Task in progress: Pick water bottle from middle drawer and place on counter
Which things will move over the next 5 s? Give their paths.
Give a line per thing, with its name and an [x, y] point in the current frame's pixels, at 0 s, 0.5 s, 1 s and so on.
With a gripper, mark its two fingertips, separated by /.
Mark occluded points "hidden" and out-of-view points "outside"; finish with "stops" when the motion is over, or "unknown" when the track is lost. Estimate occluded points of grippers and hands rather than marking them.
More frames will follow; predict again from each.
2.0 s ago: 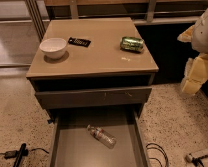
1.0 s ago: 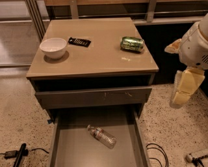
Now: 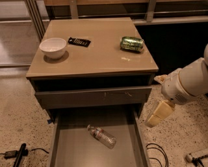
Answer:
robot gripper with yellow fingers: [148, 125]/[154, 79] [145, 124]/[154, 78] [135, 129]/[145, 87] [126, 135]/[136, 98] [119, 140]/[130, 105] [113, 145]/[125, 111] [107, 150]/[121, 117] [103, 151]/[118, 121] [100, 153]/[115, 124] [96, 154]/[111, 127] [91, 153]/[107, 128]

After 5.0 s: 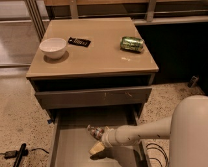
clear plastic water bottle: [102, 137] [100, 138] [98, 139] [96, 139] [96, 140] [96, 139] [97, 136] [101, 129] [105, 121] [110, 117] [114, 113]
robot gripper with yellow fingers: [91, 153]/[107, 128] [92, 150]/[104, 130] [93, 146]/[101, 132] [93, 144]/[100, 133] [93, 143]/[99, 134] [94, 142]/[100, 133] [95, 140]/[101, 130] [100, 133]/[105, 124] [105, 126]/[109, 117] [110, 122]/[114, 113] [115, 119]/[118, 108]

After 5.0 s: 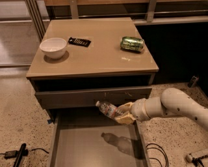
clear plastic water bottle: [114, 113] [119, 101] [120, 97] [120, 79] [120, 73] [110, 59] [100, 50] [97, 49] [95, 48] [93, 51] [93, 52]
robot gripper with yellow fingers: [115, 119]/[118, 108] [120, 106]/[123, 94] [121, 102]/[124, 89] [122, 86]/[124, 70] [122, 81]/[125, 63] [114, 66]/[114, 49] [105, 57]/[104, 41] [101, 56]/[102, 41] [98, 54]/[99, 41] [96, 56]/[98, 43] [95, 57]/[98, 44]

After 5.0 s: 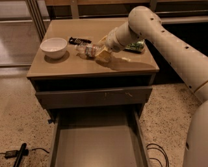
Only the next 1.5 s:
clear plastic water bottle: [93, 52] [94, 53] [95, 51] [96, 49]
robot gripper with yellow fingers: [95, 57]/[98, 44] [95, 57]/[98, 43] [96, 63]/[101, 38] [98, 69]/[104, 34]

